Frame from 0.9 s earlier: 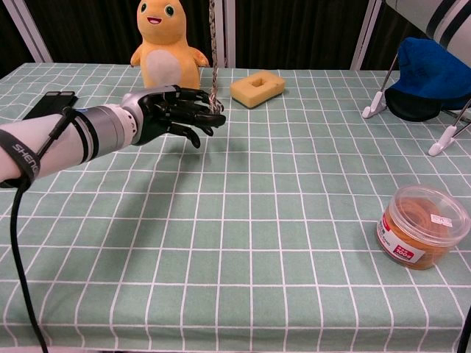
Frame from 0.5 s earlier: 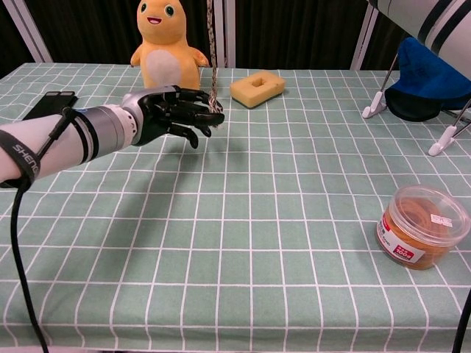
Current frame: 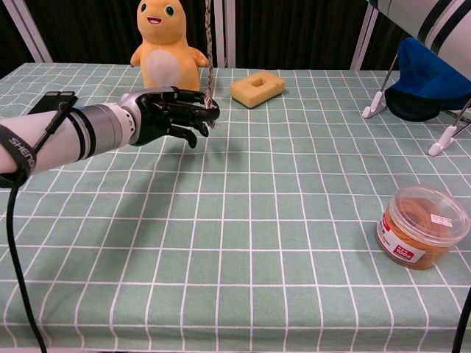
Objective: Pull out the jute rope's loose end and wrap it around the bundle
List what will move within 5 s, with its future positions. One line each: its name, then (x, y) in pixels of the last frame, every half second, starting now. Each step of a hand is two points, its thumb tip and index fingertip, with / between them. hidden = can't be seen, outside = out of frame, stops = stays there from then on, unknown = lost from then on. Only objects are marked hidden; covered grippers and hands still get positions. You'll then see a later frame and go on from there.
jute rope bundle: (210, 57) (210, 57) (206, 59) (208, 58) (207, 56) (195, 47) (207, 26) (290, 7) (252, 13) (221, 19) (196, 30)
left robot hand: (218, 113)/(215, 105) (213, 113)/(210, 106) (208, 111)/(201, 101) (194, 105)/(185, 91) (163, 75)/(156, 61) (135, 44)/(128, 29) (91, 19)/(84, 7) (59, 1)/(50, 0) outside outside outside
right robot hand: outside outside outside outside outside outside outside outside outside (234, 27)/(241, 2) (211, 41)/(219, 13)

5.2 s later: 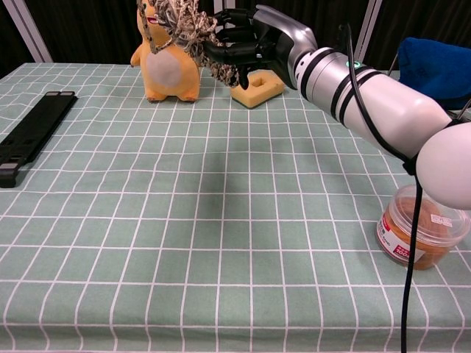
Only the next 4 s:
jute rope bundle: (187, 34) (165, 51) (151, 64) (146, 69) (141, 56) (143, 37) (165, 22) (180, 20) (200, 24)
left robot hand: outside outside outside outside outside outside (133, 2)/(127, 9) (136, 6)/(131, 22) (109, 6)/(118, 29)
right robot hand: (203, 46)/(210, 19) (181, 64)/(187, 41) (167, 77)/(172, 51) (164, 84)/(168, 54) (161, 78)/(165, 42) (165, 61)/(168, 23) (180, 32)/(190, 3) (189, 24)/(202, 1) (199, 8)/(215, 0)

